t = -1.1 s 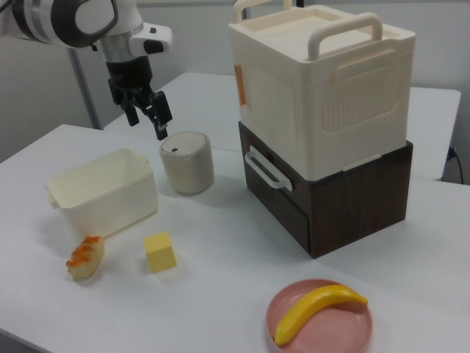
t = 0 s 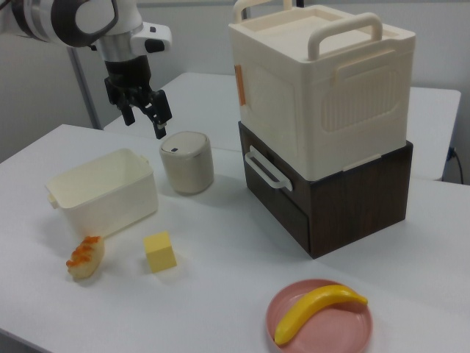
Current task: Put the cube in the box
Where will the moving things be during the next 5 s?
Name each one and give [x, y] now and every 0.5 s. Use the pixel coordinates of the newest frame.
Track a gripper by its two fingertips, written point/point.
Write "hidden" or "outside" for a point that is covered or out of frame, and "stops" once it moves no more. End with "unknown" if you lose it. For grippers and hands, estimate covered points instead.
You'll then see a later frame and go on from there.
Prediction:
yellow cube: [159, 252] [159, 252] [159, 252] [159, 252] [159, 251] [159, 250] [159, 249] [165, 205] [151, 194] [130, 198] [109, 202]
gripper: [163, 137]/[135, 125] [165, 143]/[137, 131] [184, 186]/[158, 170] [178, 224]/[160, 204] [171, 241]/[163, 217] [170, 256]/[164, 235] [173, 254]/[169, 242] [183, 214]/[177, 202] [154, 168]/[148, 156] [109, 164]/[98, 149] [118, 161]/[107, 143]

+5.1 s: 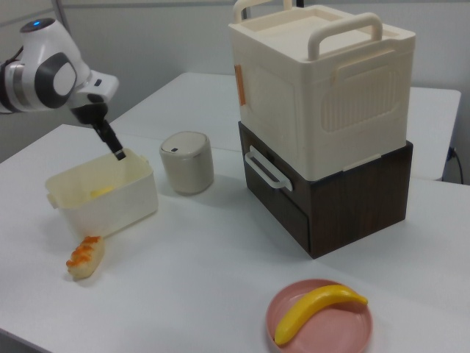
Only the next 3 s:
gripper: [124, 159]/[112, 141] [153, 144]/[131, 136] [163, 136]/[142, 127] [162, 135]/[140, 126] [158, 138]/[136, 127] [157, 141]/[132, 132] unknown

